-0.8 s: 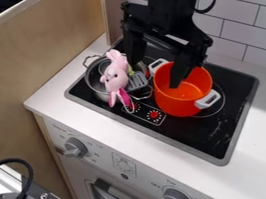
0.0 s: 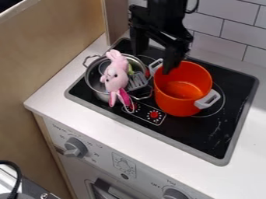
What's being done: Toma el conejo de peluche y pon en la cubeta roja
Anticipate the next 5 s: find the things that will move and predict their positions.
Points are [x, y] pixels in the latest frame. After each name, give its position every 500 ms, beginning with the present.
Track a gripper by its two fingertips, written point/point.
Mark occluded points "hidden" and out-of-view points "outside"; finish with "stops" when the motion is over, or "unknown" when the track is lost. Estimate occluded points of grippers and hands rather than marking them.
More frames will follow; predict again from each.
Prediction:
pink plush rabbit: [116, 78] [116, 78] [116, 78] [116, 78] [116, 78] [117, 81] [119, 94] [119, 89] [128, 73] [174, 61] [199, 55]
steel pan: [117, 78] [117, 78] [117, 78] [117, 78] [117, 78] [115, 80] [104, 90] stops
green-handled grey spatula: [133, 75] [133, 75] [133, 75] [133, 75] [133, 75] [132, 76] [130, 80] [129, 83] stops
blue-handled grey ladle: [109, 75] [109, 75] [109, 75] [109, 75] [109, 75] [107, 78] [98, 91] stops
black robot gripper: [138, 56]/[166, 74] [116, 53]/[143, 72] [99, 53]/[124, 75] [95, 60]/[120, 82] [101, 69]/[126, 88] [108, 77]/[129, 92] [113, 84]/[124, 91] [114, 80]/[122, 86] [124, 59]/[133, 65] [174, 49]/[183, 56] [200, 47]/[208, 55]

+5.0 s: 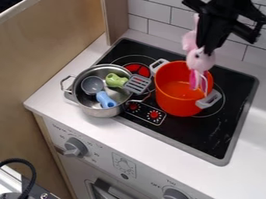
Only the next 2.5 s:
pink plush rabbit: [199, 55] [193, 62] [189, 67] [185, 72] [182, 76] [179, 80]
black robot gripper: [200, 47]/[208, 55] [192, 50]/[203, 60] [180, 52]/[196, 64] [163, 50]/[185, 66] [145, 49]/[174, 68] [131, 47]/[165, 69]

